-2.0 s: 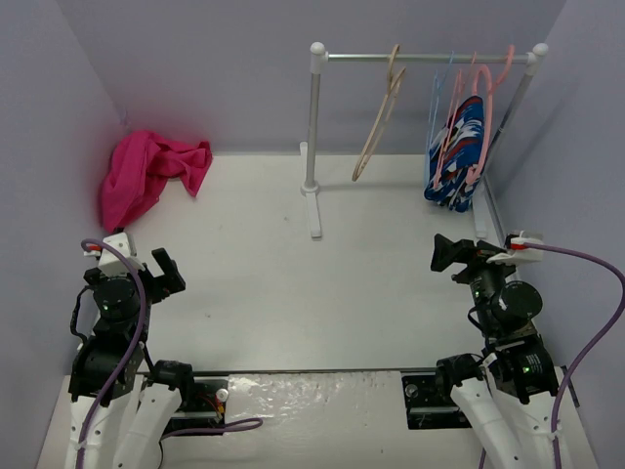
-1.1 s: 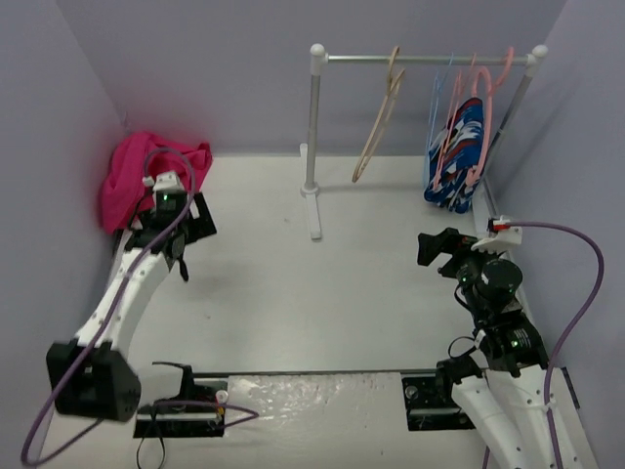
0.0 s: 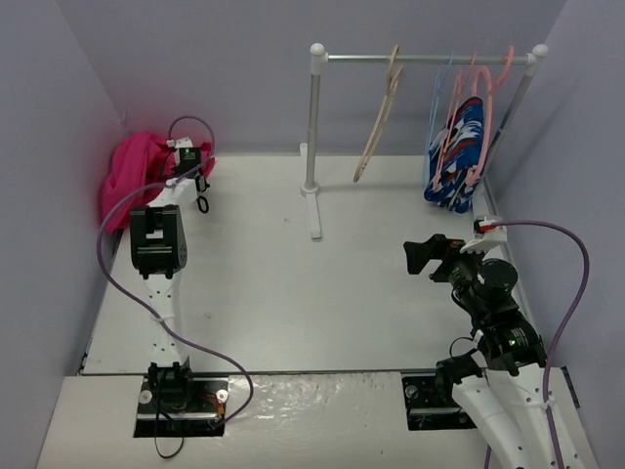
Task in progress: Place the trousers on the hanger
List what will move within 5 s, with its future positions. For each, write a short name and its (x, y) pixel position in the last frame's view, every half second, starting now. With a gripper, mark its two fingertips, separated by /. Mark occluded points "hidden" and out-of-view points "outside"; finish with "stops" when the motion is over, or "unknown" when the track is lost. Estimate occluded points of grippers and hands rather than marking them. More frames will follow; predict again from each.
pink trousers: (147, 175) (199, 200) (217, 222) (233, 237) (244, 249) (243, 252) (242, 253) (240, 259) (240, 259) (265, 251) (296, 240)
left gripper: (189, 168)/(197, 166) (284, 196)/(291, 197) (265, 194)/(294, 207) (249, 185)/(283, 190) (241, 180)/(275, 180) (261, 192)/(279, 193) (297, 207)/(303, 210) (326, 285)/(340, 295) (209, 240)/(268, 247) (185, 243)/(245, 241) (172, 246)/(227, 235)
right gripper: (406, 242)/(463, 239) (399, 233)/(456, 225) (375, 241)/(429, 232) (347, 251)/(399, 244) (329, 258)/(379, 252) (339, 258)/(391, 250) (351, 255)/(405, 248) (372, 252)/(429, 255) (351, 257)/(405, 261) (379, 240)/(432, 250) (421, 216)/(472, 235)

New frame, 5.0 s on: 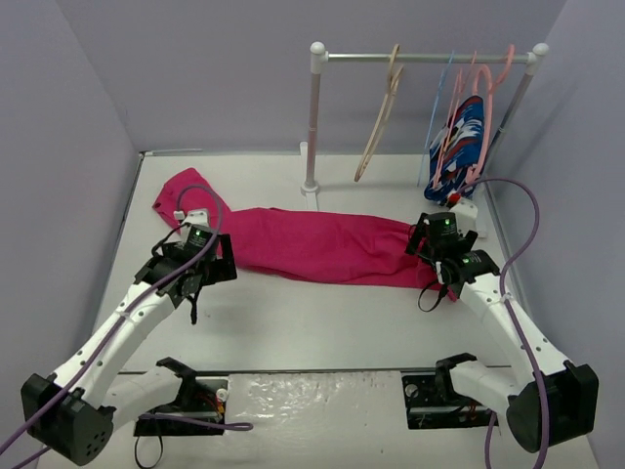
pink trousers: (298, 239) (301, 240) (295, 232) (280, 214) (286, 238) (292, 255) (293, 259) (293, 259) (283, 252) (266, 240) (264, 257)
left gripper: (171, 246)/(226, 234) (163, 214)/(203, 196) (166, 193)/(192, 176) (181, 181)/(192, 172) (169, 225)/(181, 216) (142, 209)/(185, 192) (215, 200)/(254, 197) (233, 209)/(259, 212) (210, 204)/(226, 206) (171, 190)/(179, 187) (177, 200)/(183, 196)
right gripper: (424, 214)/(475, 234) (402, 225)/(457, 236) (393, 229)/(450, 236) (397, 227)/(454, 235) (395, 231)/(453, 239) (383, 235)/(439, 240) (380, 236)/(436, 241) (381, 239)/(436, 243) (380, 235)/(436, 240) (378, 228)/(434, 234) (364, 234)/(418, 237)

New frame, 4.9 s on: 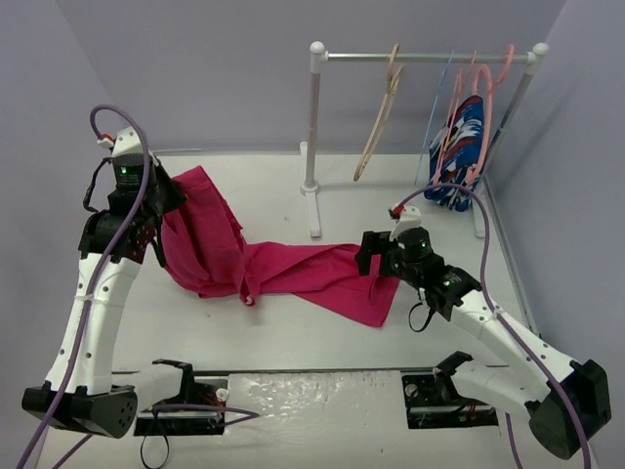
pink trousers: (266, 259) (259, 253) (256, 225) (276, 253) (280, 262) (280, 264) (281, 263) (283, 259) (291, 211) (276, 230) (271, 249)
left gripper: (180, 200)/(186, 196) (169, 199)/(175, 195) (135, 146)/(140, 141) (124, 198)/(128, 192) (131, 225)/(136, 219) (143, 242)/(147, 236) (146, 236)/(150, 230) (143, 211)/(147, 205) (148, 139)/(153, 134) (125, 197)/(130, 191) (111, 244)/(129, 215)
right gripper: (366, 233)/(422, 236) (358, 237)/(409, 237) (383, 201)/(394, 202) (393, 233)/(440, 239) (377, 230)/(427, 234) (355, 215)/(397, 216) (344, 207)/(373, 206) (338, 203)/(350, 202) (358, 179)/(365, 176) (331, 247)/(337, 243) (327, 266)/(352, 255)

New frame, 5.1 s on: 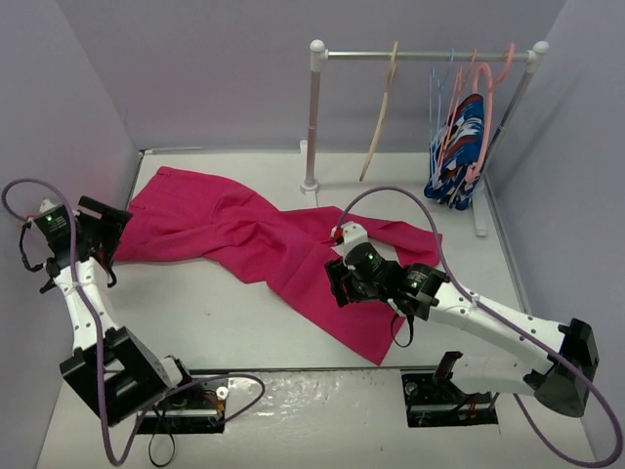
pink trousers: (271, 250) (272, 252) (271, 252) (266, 240) (246, 246) (255, 266) (255, 266) (260, 268) (263, 269) (264, 270) (275, 267)
left gripper: (109, 248)/(131, 215) (132, 240)/(176, 212) (135, 235)/(186, 221) (135, 236)/(185, 222) (112, 239)/(160, 217) (116, 238)/(166, 216) (144, 245)/(191, 226) (200, 244)/(247, 235) (216, 244)/(262, 236) stops
right gripper: (328, 264)/(357, 252) (328, 246)/(359, 237) (319, 239)/(347, 232) (323, 222)/(331, 219) (311, 309)/(318, 305) (323, 281)/(376, 261) (288, 267)/(332, 250) (338, 251)/(385, 258) (340, 254)/(387, 261) (337, 262)/(385, 268) (394, 277)/(430, 298)

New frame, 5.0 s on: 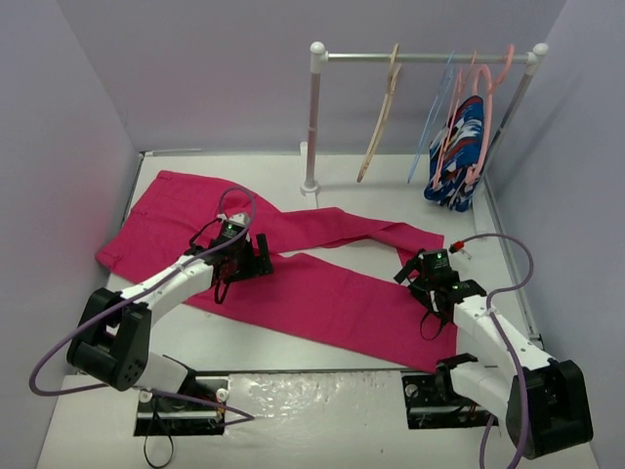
pink trousers: (275, 267) (275, 267) (275, 271) (275, 275) (275, 275) (275, 275) (275, 275) (275, 274) (274, 277) stops
left gripper: (217, 242)/(261, 234) (220, 246)/(265, 239) (220, 250)/(266, 238) (237, 229)/(285, 229) (307, 216)/(348, 242) (335, 215)/(369, 247) (344, 219)/(368, 243) (349, 224)/(358, 234) (340, 251)/(346, 257) (318, 278)/(324, 284) (313, 282)/(319, 288)
right gripper: (397, 278)/(433, 300) (386, 237)/(438, 254) (390, 223)/(441, 238) (410, 218)/(454, 239) (426, 224)/(473, 251) (431, 230)/(478, 257) (432, 233)/(478, 260) (432, 234)/(478, 260) (426, 232)/(478, 258) (416, 227)/(465, 254) (400, 224)/(437, 246)

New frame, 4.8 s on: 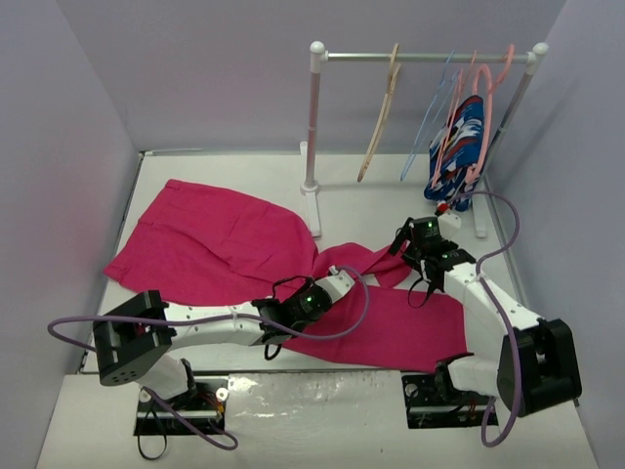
pink trousers: (273, 279) (273, 279) (274, 276) (275, 274) (282, 272) (286, 272) (291, 272) (297, 272) stops
left gripper: (313, 282)/(319, 288) (313, 282)/(319, 288) (321, 246)/(326, 251) (327, 212)/(333, 217) (353, 249)/(361, 256) (286, 237)/(313, 242) (219, 225)/(264, 227) (190, 228)/(241, 229) (195, 232)/(245, 231) (209, 256)/(252, 254) (203, 265)/(245, 256)
right gripper: (408, 219)/(451, 244) (385, 234)/(410, 248) (398, 219)/(414, 227) (410, 205)/(417, 208) (425, 252)/(433, 255) (420, 248)/(431, 255) (414, 244)/(430, 254) (415, 231)/(449, 257) (416, 223)/(455, 249) (365, 227)/(417, 236) (339, 220)/(387, 223)

